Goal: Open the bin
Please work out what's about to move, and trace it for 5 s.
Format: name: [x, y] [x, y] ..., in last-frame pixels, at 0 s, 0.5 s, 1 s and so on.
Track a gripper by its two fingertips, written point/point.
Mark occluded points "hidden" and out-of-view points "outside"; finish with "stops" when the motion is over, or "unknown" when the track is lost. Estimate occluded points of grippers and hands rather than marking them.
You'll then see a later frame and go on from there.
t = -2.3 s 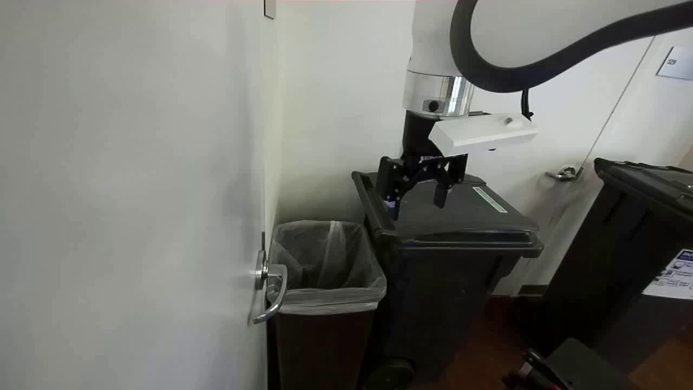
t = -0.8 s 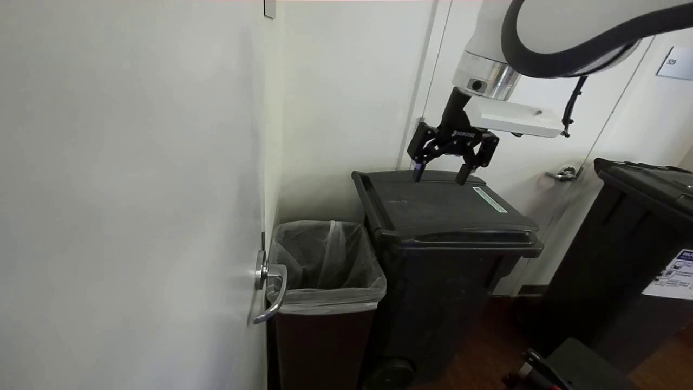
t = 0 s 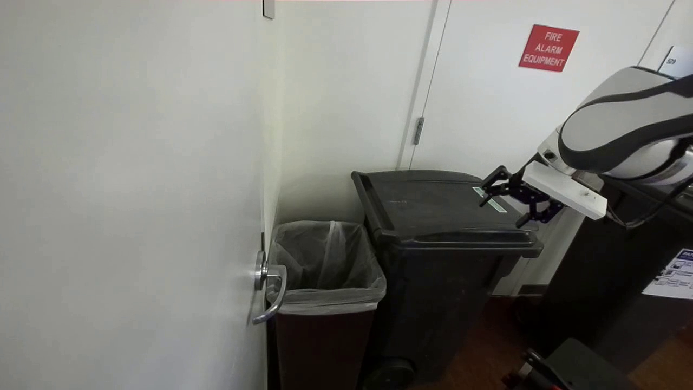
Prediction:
gripper: [517, 223]/[484, 204] [528, 224]/[497, 203] [530, 218]/[501, 195] [539, 227]/[517, 201] [543, 231]/[528, 203] [542, 234]/[527, 206] [543, 236]/[533, 207] [528, 248]/[521, 220] [528, 258]/[523, 231] [541, 258]/[533, 230] [535, 239]/[534, 210]

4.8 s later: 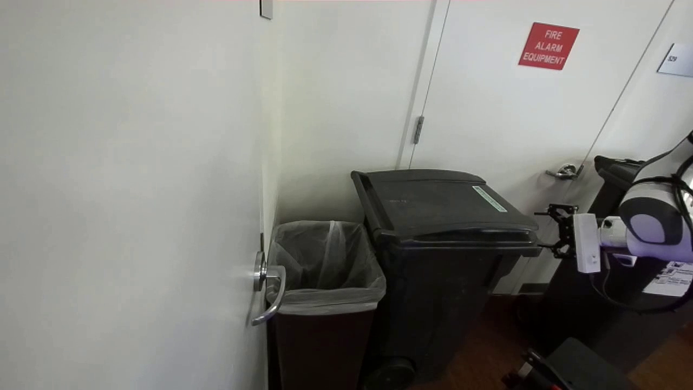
dark grey wheelie bin lid: [444, 204] [444, 204] [444, 204] [444, 204] [444, 204] [444, 202] [445, 201] [445, 199] [448, 188] [449, 174] [449, 162]
gripper: [542, 246]/[538, 217] [516, 238]/[516, 210] [514, 238]/[515, 210] [512, 234]/[515, 207] [508, 229]/[513, 204] [508, 225]/[512, 210] [510, 223]/[511, 219] [513, 212]/[514, 208] [517, 188]/[517, 184] [515, 166]/[515, 162] [509, 144]/[508, 139]

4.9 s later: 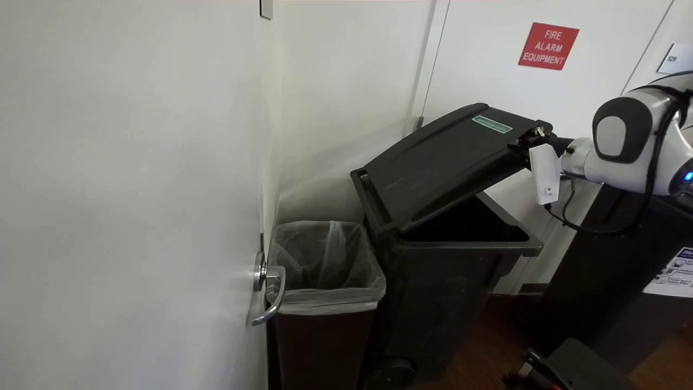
dark grey wheelie bin lid: [449, 165] [447, 154] [448, 159] [447, 156] [437, 141] [427, 126] [411, 117] [399, 111] [394, 110] [374, 113] [352, 117]
gripper: [511, 150]/[511, 146] [505, 134]/[504, 130] [507, 140]/[506, 136] [506, 137]/[504, 133] [487, 113]/[484, 109] [464, 97]/[461, 94] [435, 90]/[431, 89] [411, 94]/[406, 93] [409, 95]/[404, 95] [384, 82]/[379, 83] [343, 81]/[338, 83]

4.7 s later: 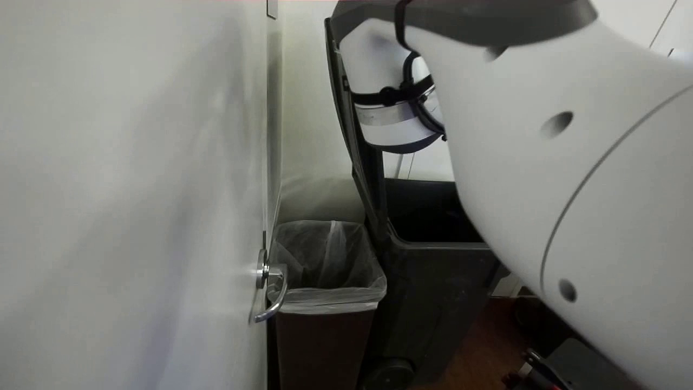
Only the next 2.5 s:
dark grey wheelie bin lid: [358, 116] [346, 118] [334, 121] [324, 123] stops
gripper: [358, 77]/[352, 78] [342, 85]/[336, 87] [347, 86]/[335, 93] [375, 65]/[343, 88] [409, 59]/[376, 81] [457, 70]/[432, 78]

